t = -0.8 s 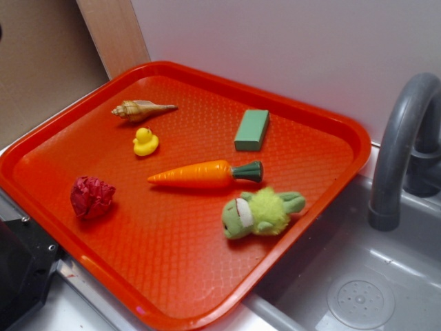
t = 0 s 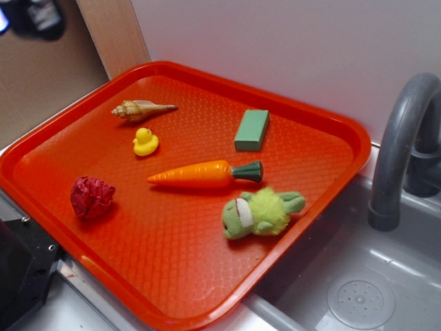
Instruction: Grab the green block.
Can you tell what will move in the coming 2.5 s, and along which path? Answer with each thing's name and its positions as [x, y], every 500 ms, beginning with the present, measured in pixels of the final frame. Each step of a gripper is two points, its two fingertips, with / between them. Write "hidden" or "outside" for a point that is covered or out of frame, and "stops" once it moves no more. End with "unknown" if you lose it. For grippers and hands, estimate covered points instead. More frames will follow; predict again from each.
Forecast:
green block: [252, 130] [252, 130] [252, 130] [253, 130] [254, 130] [269, 124]
robot's right gripper: [4, 31]/[44, 34] [81, 6]/outside [164, 38]/[224, 23] [194, 99]/[246, 94] [227, 127]/[277, 121] [264, 141]/[306, 140]

